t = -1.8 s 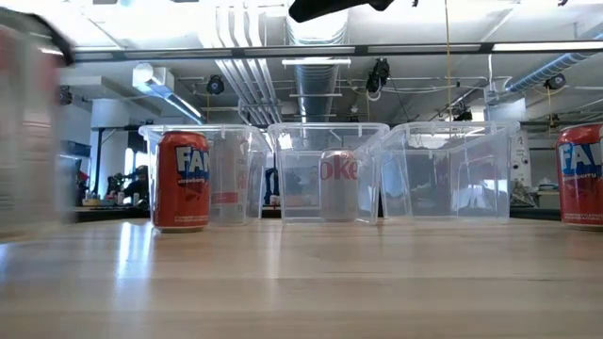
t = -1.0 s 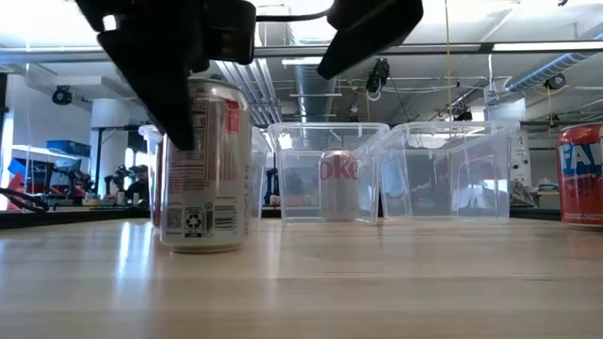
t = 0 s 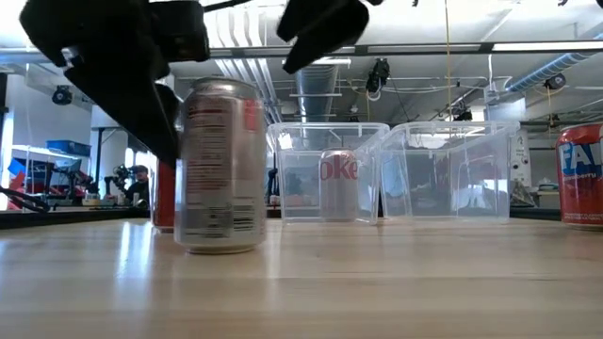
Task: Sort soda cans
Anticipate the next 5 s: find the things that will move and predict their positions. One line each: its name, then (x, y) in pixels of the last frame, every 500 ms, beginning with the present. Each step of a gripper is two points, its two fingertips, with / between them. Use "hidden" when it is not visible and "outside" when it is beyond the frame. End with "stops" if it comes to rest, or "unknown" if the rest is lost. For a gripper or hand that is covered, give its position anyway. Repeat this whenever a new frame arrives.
silver Diet Coke can: (221, 166) (266, 167) (302, 169) (304, 169) (311, 156) (291, 44) (313, 82) (324, 147) (329, 173) (331, 184) (329, 187)
left gripper: (175, 169)/(187, 162) (191, 171)/(199, 162) (177, 172)/(187, 165) (143, 213)/(153, 205) (159, 236)/(172, 216) (183, 245)/(201, 227) (200, 251)/(213, 238) (196, 249)/(216, 235) (178, 249)/(190, 232) stops
right gripper: (287, 73)/(282, 39) (276, 77)/(280, 68) (275, 108)/(287, 115) (286, 147)/(301, 149) (291, 122)/(308, 127) (285, 23)/(302, 24) (303, 73)/(330, 63) (310, 138)/(340, 130) (310, 161)/(343, 147) (313, 177)/(349, 161) (313, 158)/(353, 149)

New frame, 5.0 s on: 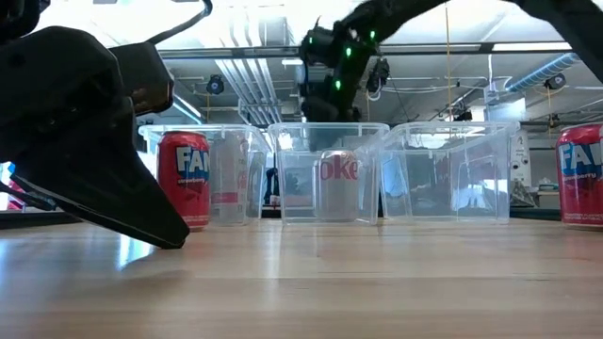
left gripper: (178, 249)/(189, 232) (177, 249)/(188, 233) (178, 249)/(190, 233) (178, 248)/(191, 233) (178, 248)/(193, 231) (178, 248)/(194, 231) (179, 246)/(195, 228) (182, 238)/(195, 218) (199, 220)/(213, 201) (257, 174)/(279, 159) (280, 172)/(294, 162)
right gripper: (313, 158)/(353, 149) (311, 155)/(330, 149) (331, 151)/(343, 151) (347, 153)/(354, 155) (353, 159)/(359, 160) (354, 155)/(361, 156) (365, 134)/(376, 135) (400, 104)/(416, 104) (478, 76)/(508, 79) (574, 80)/(591, 84) (601, 119)/(601, 122)

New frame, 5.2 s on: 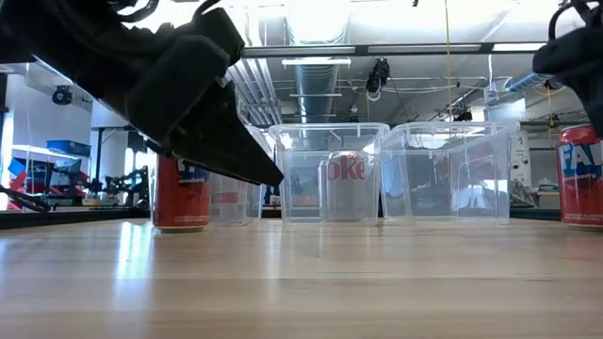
silver Diet Coke can: hidden hidden hidden (498, 133) (370, 82) (316, 90) (313, 135) (311, 165) (312, 173) (312, 180) (312, 182)
left gripper: (276, 186)/(283, 177) (290, 179)/(297, 172) (285, 180)/(292, 172) (256, 175)/(265, 166) (225, 169)/(238, 158) (212, 167)/(226, 156) (213, 166)/(225, 156) (216, 162)/(227, 151) stops
right gripper: (601, 139)/(601, 141) (601, 147)/(601, 151) (601, 149)/(601, 153) (497, 107)/(509, 112) (365, 63)/(392, 70) (313, 79)/(338, 81) (315, 129)/(327, 123) (315, 156)/(325, 152) (317, 163)/(324, 159) (317, 169)/(324, 165) (317, 170)/(324, 166)

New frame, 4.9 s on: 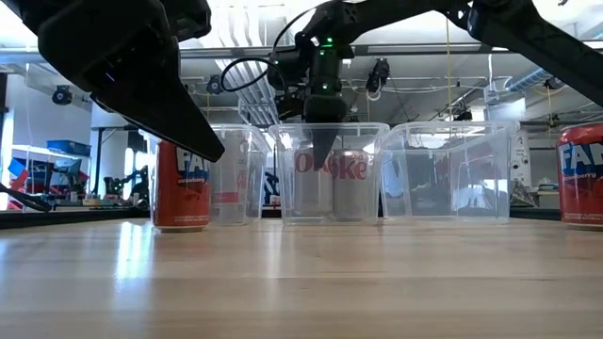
silver Diet Coke can: hidden hidden hidden hidden hidden hidden hidden hidden (562, 57) (431, 61) (336, 90)
left gripper: (215, 161)/(224, 151) (214, 161)/(223, 151) (221, 133)/(227, 126) (243, 49)/(250, 42) (270, 22)/(277, 12) outside (291, 1)/(302, 0) (291, 8)/(301, 5) (284, 35)/(291, 28) (277, 70)/(283, 57) (264, 91)/(269, 77)
right gripper: (317, 170)/(324, 166) (317, 168)/(324, 165) (329, 113)/(333, 106) outside outside outside outside outside outside (350, 40)/(381, 38) (339, 71)/(364, 68)

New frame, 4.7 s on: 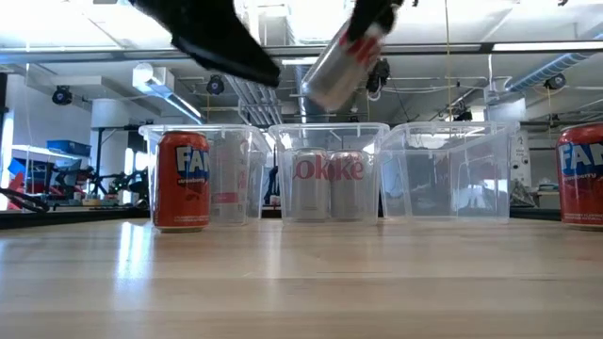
silver Diet Coke can: (344, 64) (331, 107) (317, 151) (315, 166) (314, 178) hidden hidden hidden hidden hidden hidden
red Fanta strawberry can: (182, 182) (182, 182) (182, 182) (182, 182) (182, 182) (182, 182) (182, 182) (182, 182) (182, 182) (182, 182) (213, 179)
left gripper: (274, 87)/(280, 71) (257, 94)/(262, 81) (239, 102)/(245, 92) (236, 107)/(243, 96) (236, 111)/(243, 99) (236, 111)/(243, 99) (236, 99)/(241, 88) (171, 93)/(165, 56) (127, 149)/(137, 138) (152, 181)/(171, 176) (189, 192)/(205, 184)
right gripper: (350, 40)/(381, 38) (333, 92)/(353, 89) (316, 144)/(326, 140) (314, 160)/(323, 156) (313, 171)/(321, 167) (309, 175)/(318, 171) (305, 152)/(313, 147) (296, 76)/(302, 69) (303, 33)/(308, 29) (309, 27)/(314, 24) (302, 60)/(308, 57)

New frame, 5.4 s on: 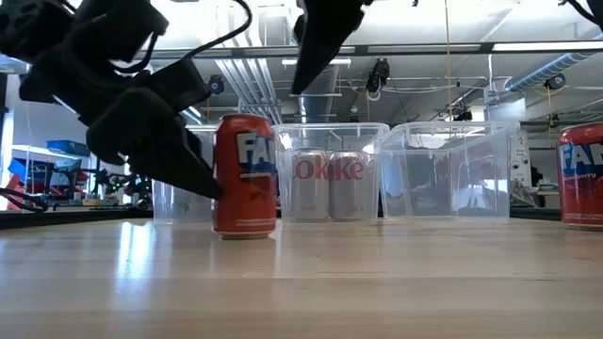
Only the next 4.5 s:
red Fanta strawberry can: (244, 176) (255, 174) (255, 174) (270, 124) (313, 88) (397, 73) (405, 121) (413, 169) (415, 183) (416, 187)
left gripper: (220, 199)/(232, 188) (214, 175)/(222, 163) (199, 140)/(198, 123) (209, 67)/(201, 59) (221, 23)/(211, 27) (233, 23)/(228, 41) (231, 34)/(226, 51) (229, 45)/(225, 60) (230, 48)/(225, 63) (232, 50)/(225, 65)
right gripper: (294, 94)/(301, 91) (261, 118)/(275, 115) (241, 139)/(271, 132) (259, 86)/(288, 83) (303, 55)/(331, 52) (385, 57)/(414, 47) (395, 104)/(420, 97) (404, 151)/(426, 146) (405, 161)/(427, 159) (403, 163)/(427, 163)

